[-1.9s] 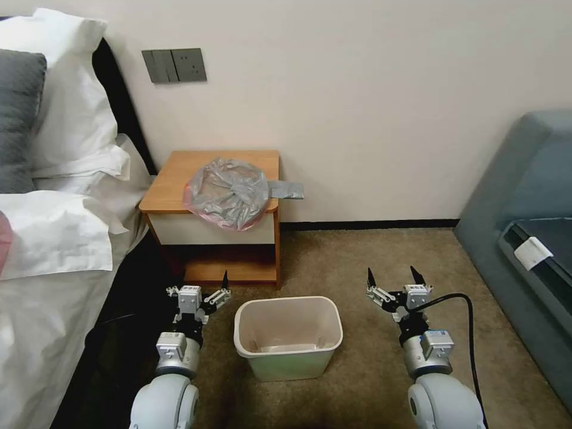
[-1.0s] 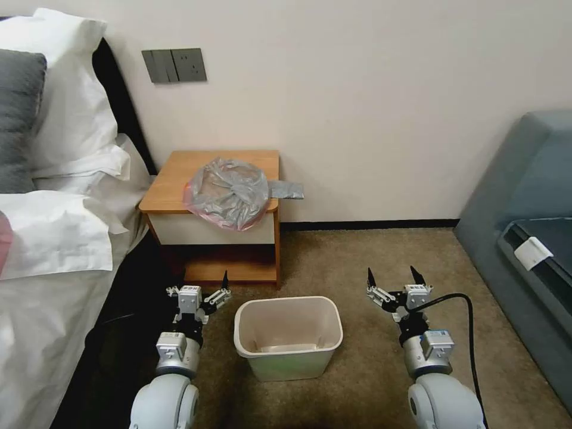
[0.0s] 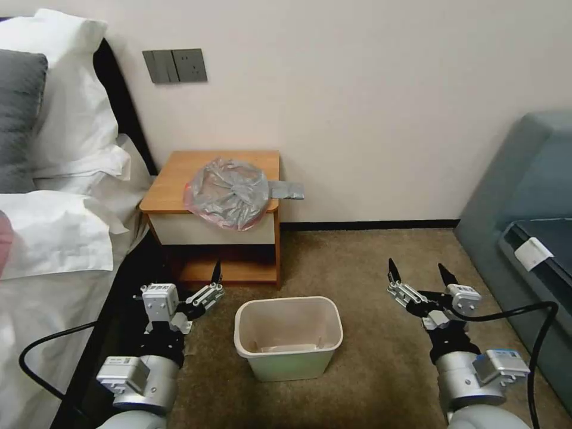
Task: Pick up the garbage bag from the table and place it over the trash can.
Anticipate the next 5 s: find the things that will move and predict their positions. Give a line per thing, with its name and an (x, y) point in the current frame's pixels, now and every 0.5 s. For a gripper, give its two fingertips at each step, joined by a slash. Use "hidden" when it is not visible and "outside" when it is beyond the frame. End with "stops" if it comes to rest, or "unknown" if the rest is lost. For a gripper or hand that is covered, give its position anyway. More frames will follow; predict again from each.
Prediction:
gray garbage bag with pink drawstring: (234, 193) (234, 193) (234, 193) (234, 193) (234, 193) (234, 193) (234, 193) (234, 193) (236, 219) (240, 263) (244, 307)
robot's left gripper: (169, 261)/(219, 260) (163, 260)/(214, 257) (159, 260)/(211, 256) (160, 260)/(212, 256) (160, 260)/(211, 255) (159, 260)/(210, 256) (158, 263)/(209, 258) (157, 269)/(209, 264) (157, 267)/(209, 262) (157, 265)/(209, 261) (158, 258)/(212, 256)
robot's right gripper: (439, 266)/(391, 261) (429, 264)/(386, 256) (402, 255)/(372, 240) (381, 245)/(362, 226) (357, 228)/(336, 211) (339, 223)/(324, 202) (312, 208)/(304, 184) (291, 198)/(287, 177) (288, 190)/(287, 183) (289, 199)/(289, 199) (288, 274)/(287, 274)

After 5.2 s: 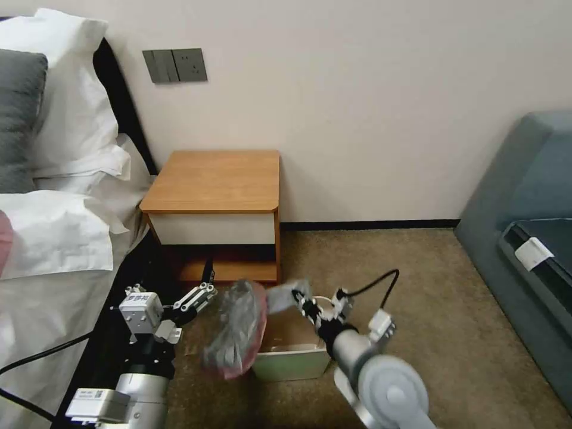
gray garbage bag with pink drawstring: (246, 324) (249, 340) (245, 342) (246, 342) (247, 342) (251, 342) (262, 341) (269, 341) stops
robot's left gripper: (156, 256)/(211, 254) (160, 255)/(213, 254) (170, 264)/(220, 263) (181, 294)/(224, 291) (196, 312)/(220, 308) (201, 321)/(226, 316) (215, 317)/(241, 313) (220, 319)/(247, 317) (222, 322)/(251, 319) (227, 325)/(254, 322) (238, 328)/(248, 327)
robot's right gripper: (294, 296)/(294, 296) (318, 318)/(310, 313) (377, 309)/(350, 289) (401, 287)/(368, 267) (402, 289)/(369, 268) (401, 294)/(368, 272) (402, 297)/(369, 275) (401, 302)/(368, 280) (399, 312)/(366, 290) (398, 322)/(365, 299) (398, 320)/(366, 297)

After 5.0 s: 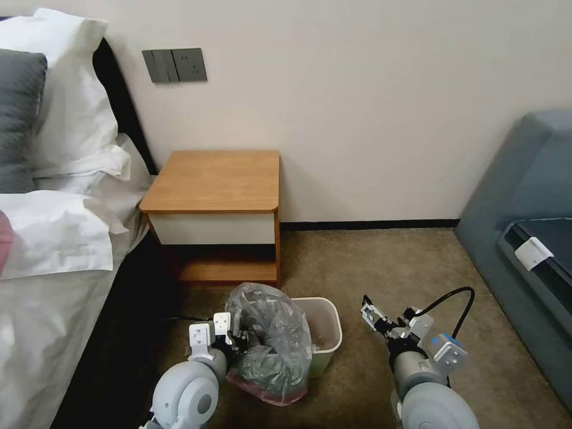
gray garbage bag with pink drawstring: (268, 343) (265, 327) (262, 314) (263, 314) (266, 313) (271, 303) (282, 284) stops
pale green trash can: (287, 338) (289, 321) (291, 308) (292, 308) (292, 308) (291, 307) (292, 305) stops
robot's left gripper: (238, 328)/(248, 327) (232, 295)/(234, 295) (238, 285)/(240, 285) (239, 285)/(242, 286) (239, 286)/(241, 286) (237, 290)/(239, 290) (240, 286)/(242, 286) (240, 280)/(242, 280) (240, 280)/(242, 280) (242, 287)/(244, 287) (239, 285)/(241, 285)
robot's right gripper: (398, 320)/(366, 297) (368, 275)/(333, 268) (324, 285)/(290, 299) (309, 294)/(288, 298) (302, 293)/(299, 293) (309, 266)/(309, 266) (339, 238)/(338, 239) (339, 254)/(339, 254) (354, 269)/(342, 269) (367, 245)/(332, 243) (380, 266)/(350, 246)

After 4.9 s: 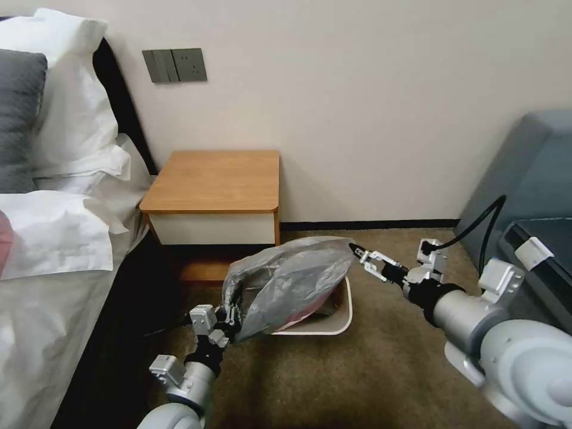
gray garbage bag with pink drawstring: (284, 284) (285, 283) (285, 282) (286, 281) (288, 285) (289, 290) (288, 292) (286, 298) (282, 286) (276, 268) (271, 251)
pale green trash can: (291, 301) (291, 301) (291, 299) (289, 297) (289, 299) (291, 304) (291, 304) (288, 302) (284, 288) (280, 270) (275, 253)
robot's left gripper: (239, 285)/(241, 285) (239, 286)/(241, 286) (240, 284)/(241, 284) (238, 284)/(239, 283) (238, 286)/(239, 286) (239, 290)/(241, 290) (238, 290)/(240, 290) (237, 289)/(239, 289) (235, 287)/(236, 287) (226, 280)/(227, 279) (221, 259)/(222, 258)
robot's right gripper: (384, 261)/(350, 247) (354, 262)/(332, 246) (343, 256)/(337, 251) (346, 256)/(346, 255) (360, 267)/(360, 267) (359, 268)/(358, 268) (371, 295)/(357, 282) (391, 333)/(358, 305) (384, 348)/(350, 319) (388, 307)/(369, 273) (357, 235)/(358, 216)

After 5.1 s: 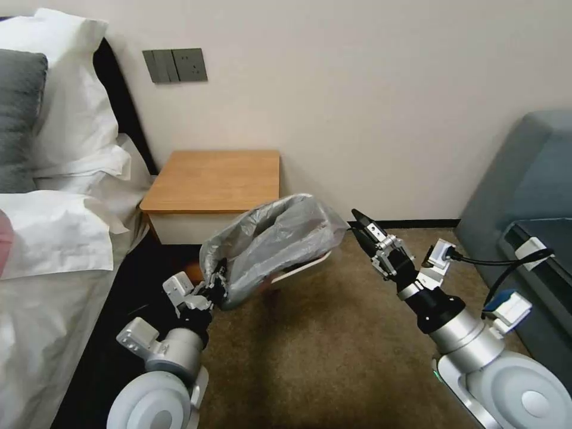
gray garbage bag with pink drawstring: (270, 248) (269, 248) (270, 247) (272, 247) (275, 247) (277, 247) (277, 251) (277, 256) (280, 259) (278, 254) (275, 268)
pale green trash can: (274, 249) (274, 250) (275, 249) (277, 248) (278, 248) (277, 248) (277, 251) (277, 256) (281, 258) (280, 254) (277, 269)
robot's right gripper: (353, 233)/(354, 214) (342, 239)/(340, 219) (346, 240)/(344, 218) (341, 226)/(341, 215) (343, 221)/(343, 220) (346, 234)/(346, 234) (344, 249)/(344, 249) (350, 250)/(350, 250) (348, 253)/(348, 253) (362, 266)/(352, 266) (389, 213)/(352, 229)

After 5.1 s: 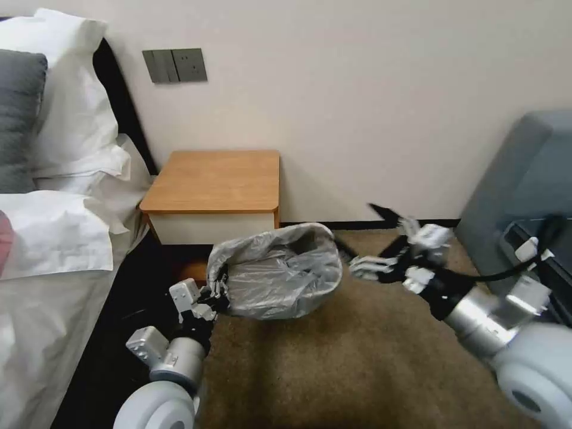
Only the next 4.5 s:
gray garbage bag with pink drawstring: (274, 272) (272, 281) (278, 280) (284, 281) (288, 284) (290, 284) (287, 284) (279, 292) (278, 320) (281, 342)
pale green trash can: (276, 273) (273, 282) (281, 281) (286, 282) (290, 285) (291, 285) (288, 285) (281, 294) (280, 322) (282, 344)
robot's left gripper: (224, 265)/(226, 265) (221, 262)/(223, 261) (225, 257)/(228, 257) (231, 257)/(233, 257) (232, 258)/(235, 258) (234, 256)/(237, 257) (229, 257)/(231, 257) (228, 271)/(230, 271) (228, 311)/(230, 310) (232, 331)/(234, 330)
robot's right gripper: (370, 208)/(331, 238) (293, 271)/(286, 299) (267, 277)/(267, 277) (268, 263)/(268, 263) (267, 263)/(267, 263) (268, 264)/(268, 264) (265, 265)/(265, 265) (257, 260)/(256, 262) (369, 216)/(340, 227) (404, 232)/(353, 243)

